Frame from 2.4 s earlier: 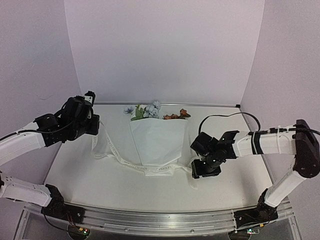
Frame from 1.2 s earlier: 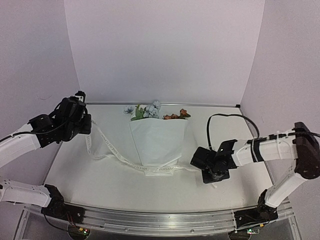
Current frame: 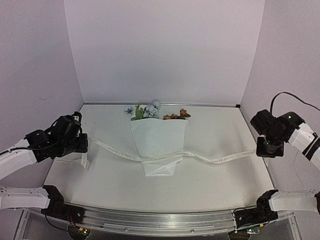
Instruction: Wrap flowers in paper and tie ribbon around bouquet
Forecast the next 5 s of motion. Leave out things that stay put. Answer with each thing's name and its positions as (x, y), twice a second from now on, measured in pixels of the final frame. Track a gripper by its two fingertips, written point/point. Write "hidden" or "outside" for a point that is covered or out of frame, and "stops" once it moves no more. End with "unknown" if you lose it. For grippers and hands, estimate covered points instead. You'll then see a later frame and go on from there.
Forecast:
cream printed ribbon: (158, 158) (163, 160) (169, 162) (172, 163) (171, 163) (169, 165) (164, 171) (158, 172) stops
left gripper: (87, 139)/(87, 140) (84, 150)/(84, 152) (81, 163)/(80, 164) (76, 169)/(75, 170) (64, 162)/(63, 163) (56, 153)/(53, 157) (56, 141)/(46, 156) (82, 125)/(65, 141) (122, 134)/(111, 143) (134, 137)/(127, 145) (142, 142)/(135, 149)
right gripper: (259, 151)/(261, 152) (261, 153)/(262, 154) (262, 155)/(264, 156) (264, 155)/(266, 156) (270, 150)/(271, 151) (273, 145)/(280, 147) (274, 141)/(293, 145) (240, 148)/(260, 153) (184, 143)/(201, 149) (173, 145)/(186, 152) (171, 148)/(182, 155)

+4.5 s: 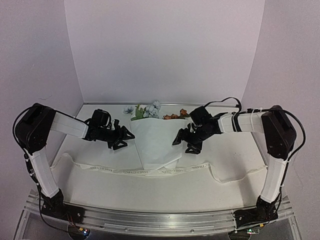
bouquet in white paper: (158, 139) (158, 139) (158, 136) (157, 134) (157, 132) (156, 136) (156, 140) (154, 147) (153, 155) stops
left gripper: (134, 137)/(127, 145) (142, 142)/(135, 149) (142, 141)/(138, 146) (143, 140)/(140, 144) (143, 140)/(142, 141) (142, 140)/(141, 141) (140, 142)/(139, 143) (138, 149)/(137, 151) (135, 157)/(134, 158) (114, 154)/(108, 162) (89, 149)/(77, 164)
right gripper: (173, 145)/(186, 152) (171, 148)/(182, 155) (171, 146)/(179, 151) (171, 143)/(176, 146) (171, 140)/(173, 142) (170, 146)/(172, 147) (169, 152)/(171, 153) (169, 160)/(171, 161) (168, 168)/(171, 169) (172, 166)/(182, 169) (176, 163)/(195, 168)

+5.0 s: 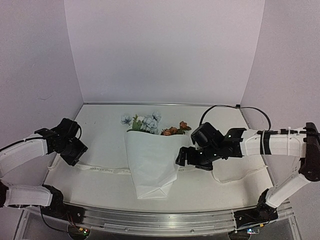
cream printed ribbon: (158, 171) (158, 171) (158, 171) (158, 171) (157, 168) (165, 165) (177, 167) (182, 167) (184, 163) (187, 158) (186, 164)
left gripper: (87, 149)/(75, 164) (82, 155)/(70, 169) (81, 158)/(72, 167) (79, 159)/(74, 164) (78, 149)/(76, 151) (114, 127)/(113, 129) (163, 146)/(162, 147) (173, 149)/(172, 150) (176, 138)/(176, 139) (184, 133)/(183, 135) (188, 145)/(187, 150)
right gripper: (177, 163)/(196, 167) (196, 167)/(217, 171) (208, 174)/(224, 176) (212, 174)/(220, 175) (213, 159)/(216, 161) (211, 154)/(213, 156) (209, 158)/(210, 160) (206, 156)/(207, 157) (203, 154)/(204, 155) (200, 153)/(201, 153) (197, 148)/(199, 148)

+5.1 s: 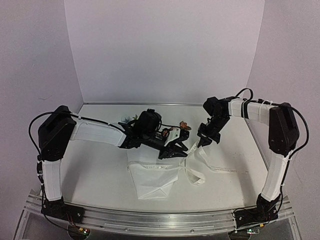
cream printed ribbon: (185, 166) (183, 169) (182, 169) (180, 169) (180, 169) (179, 169) (175, 168) (169, 168) stops
left gripper: (189, 149)/(187, 155) (186, 134)/(188, 142) (183, 137)/(186, 144) (180, 140)/(185, 147) (185, 144)/(186, 147) (184, 145)/(184, 146) (174, 140)/(174, 141) (162, 133)/(162, 135) (158, 129)/(157, 131) stops
right gripper: (197, 146)/(198, 147) (198, 141)/(199, 142) (190, 138)/(191, 139) (182, 135)/(183, 137) (180, 135)/(182, 136) (182, 131)/(188, 141) (186, 149)/(193, 157) (190, 176)/(198, 178) (190, 185)/(198, 185) (192, 189)/(195, 189) (198, 168)/(200, 169)

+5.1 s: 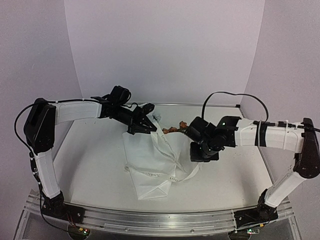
cream printed ribbon: (169, 166) (169, 162) (171, 160) (172, 160) (173, 160) (174, 160) (176, 161) stops
left gripper: (157, 128)/(156, 130) (159, 127)/(159, 129) (161, 123)/(161, 125) (163, 122)/(162, 124) (163, 122)/(163, 124) (163, 121)/(163, 124) (157, 118)/(154, 125) (146, 134)/(144, 138) (147, 157)/(146, 160) (150, 169)/(149, 171) (150, 169)/(149, 172)
right gripper: (199, 161)/(202, 161) (209, 149)/(211, 149) (214, 151)/(221, 153) (192, 151)/(199, 155) (173, 154)/(182, 159) (173, 152)/(178, 156) (180, 143)/(182, 145) (181, 129)/(183, 130) (184, 130)/(186, 132) (180, 131)/(182, 133) (174, 132)/(176, 133)

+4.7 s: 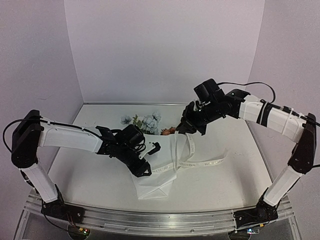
cream printed ribbon: (178, 160) (177, 160) (174, 157) (170, 159) (167, 157) (165, 155) (163, 155) (161, 155) stops
left gripper: (150, 172)/(150, 175) (150, 167)/(149, 169) (147, 154)/(146, 155) (149, 148)/(148, 150) (150, 146)/(149, 148) (147, 145)/(146, 147) (141, 146)/(140, 148) (135, 146)/(135, 149) (134, 152)/(133, 154) (133, 157)/(132, 159) (130, 155)/(129, 157)
right gripper: (177, 130)/(178, 133) (172, 133)/(174, 134) (157, 141)/(158, 143) (153, 155)/(154, 157) (153, 151)/(154, 153) (154, 145)/(155, 147) (155, 143)/(156, 145) (156, 140)/(156, 143) (155, 140)/(155, 142) (153, 141)/(154, 143) (153, 142)/(154, 144)

